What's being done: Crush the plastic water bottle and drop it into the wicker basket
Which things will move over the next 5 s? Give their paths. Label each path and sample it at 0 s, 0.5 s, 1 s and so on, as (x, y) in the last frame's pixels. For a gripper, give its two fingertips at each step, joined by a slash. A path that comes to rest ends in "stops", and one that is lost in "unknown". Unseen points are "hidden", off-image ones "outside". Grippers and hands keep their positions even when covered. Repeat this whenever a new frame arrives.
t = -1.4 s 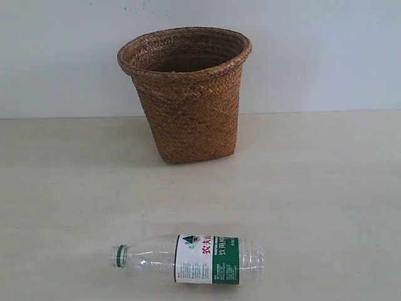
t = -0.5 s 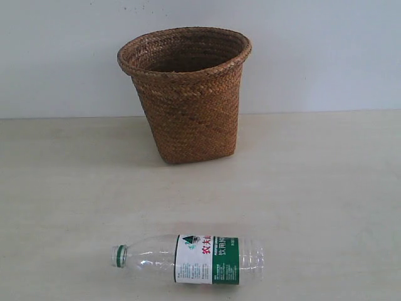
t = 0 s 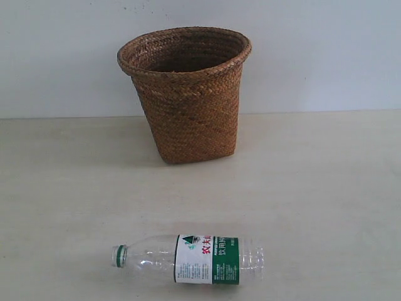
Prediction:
clear plastic water bottle: (189, 259) (189, 259) (189, 259) (189, 259) (189, 259) (189, 259) (197, 256) (206, 251) (214, 247) stops
robot's left gripper: outside (37, 131)/(38, 134) (93, 195)/(91, 206) (111, 221)/(94, 266) (124, 238)/(108, 282) (139, 236)/(127, 279) (137, 238)/(127, 274) (139, 246)/(133, 269) (152, 244)/(150, 267) stops
robot's right gripper: outside (331, 99)/(331, 99) (255, 175)/(255, 174) (243, 183)/(243, 182) (242, 181)/(242, 181) (242, 179)/(242, 179) (241, 179)/(242, 179) (228, 172)/(228, 172) (231, 195)/(231, 195) (195, 214)/(196, 214) (197, 233)/(197, 233)

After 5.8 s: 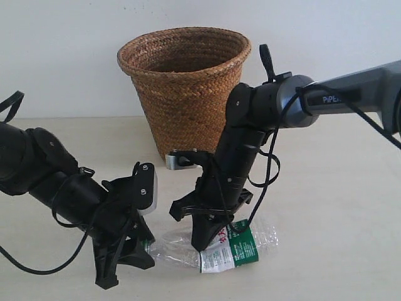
clear plastic water bottle: (212, 247) (215, 249) (218, 248) (217, 250) (217, 252) (216, 254) (216, 252) (218, 246) (212, 174) (193, 4) (188, 88)
robot's left gripper: (152, 245)/(151, 267) (155, 247)/(154, 270) (157, 248)/(156, 270) (155, 249)/(154, 272) (155, 250)/(154, 272) (155, 250)/(154, 272) (155, 249)/(154, 271) (155, 248)/(153, 271) (167, 228)/(164, 251) outside/(172, 33) (151, 29)/(154, 33)
robot's right gripper: (202, 249)/(202, 249) (208, 254)/(208, 254) (221, 235)/(221, 235) (236, 207)/(236, 207) (250, 238)/(250, 238) (248, 261)/(248, 261) (245, 249)/(245, 249) (242, 185)/(242, 185) (337, 163)/(337, 163) (354, 162)/(354, 162) (350, 157)/(350, 157)

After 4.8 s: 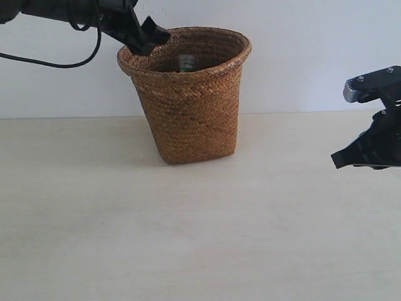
robot's left gripper: (145, 2)/(171, 33) (134, 65)/(135, 66) (75, 116)/(77, 117) (34, 126)/(37, 127) outside/(3, 123) outside outside outside outside outside outside
robot's right gripper: (351, 161)/(351, 161) (344, 135)/(344, 135) (380, 143)/(380, 143) outside outside outside outside outside outside stops

